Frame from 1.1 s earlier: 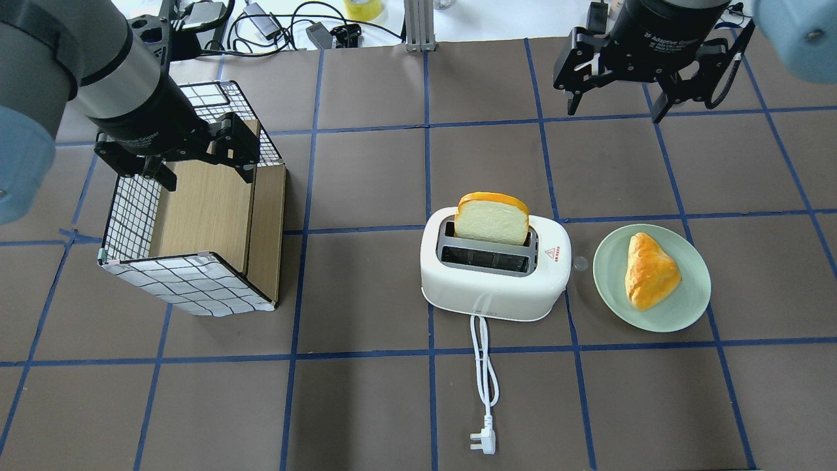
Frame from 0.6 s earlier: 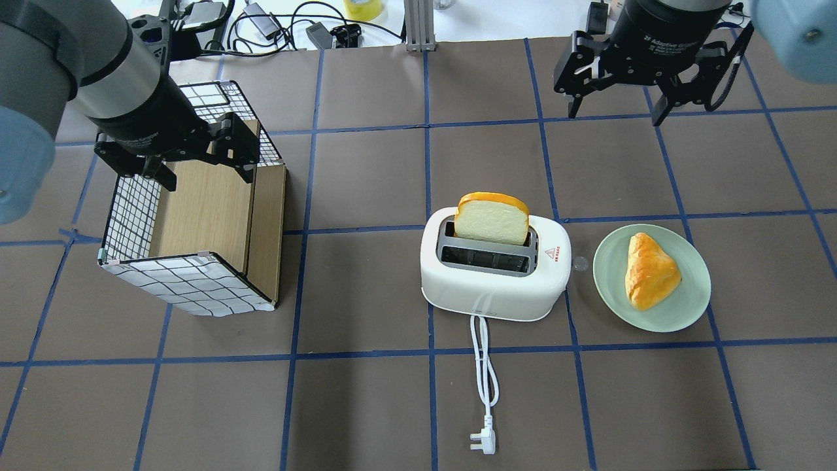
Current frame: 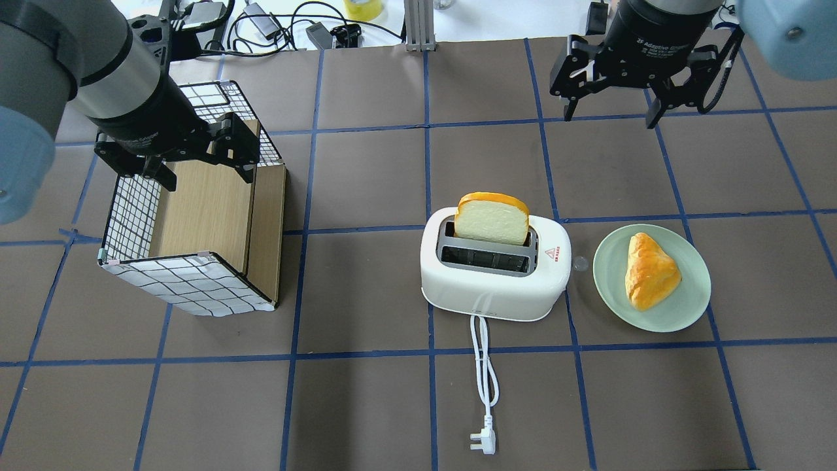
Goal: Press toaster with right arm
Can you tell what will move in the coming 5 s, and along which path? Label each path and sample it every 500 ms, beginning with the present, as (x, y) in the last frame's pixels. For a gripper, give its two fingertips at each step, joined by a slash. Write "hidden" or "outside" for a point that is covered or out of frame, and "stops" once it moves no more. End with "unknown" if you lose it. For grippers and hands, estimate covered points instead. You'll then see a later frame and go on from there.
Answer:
robot's right gripper: (570, 116)/(646, 123) (570, 127)/(643, 135) (600, 156)/(613, 159) (617, 205)/(617, 205) (600, 244)/(600, 244) (593, 256)/(594, 256) (586, 260)/(586, 261) stops

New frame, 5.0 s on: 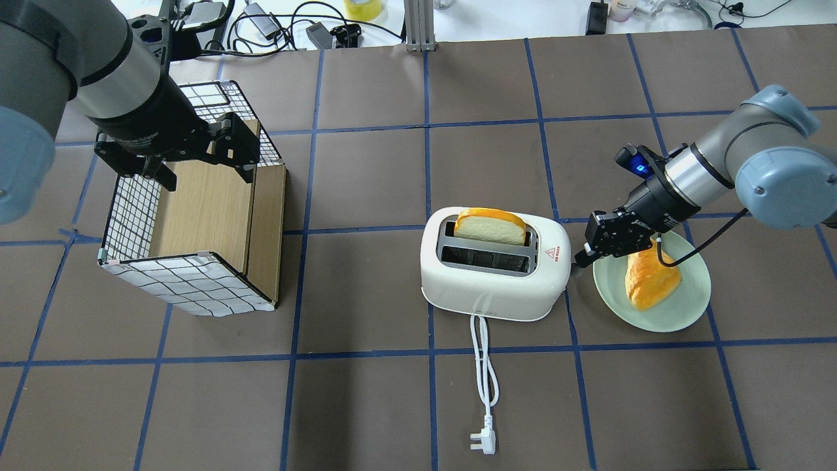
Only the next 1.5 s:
slice of bread: (489, 237) (492, 220) stops
robot's right gripper: (580, 263)/(580, 263) (610, 223)/(611, 223) (624, 163)/(625, 163) (613, 132)/(628, 134)

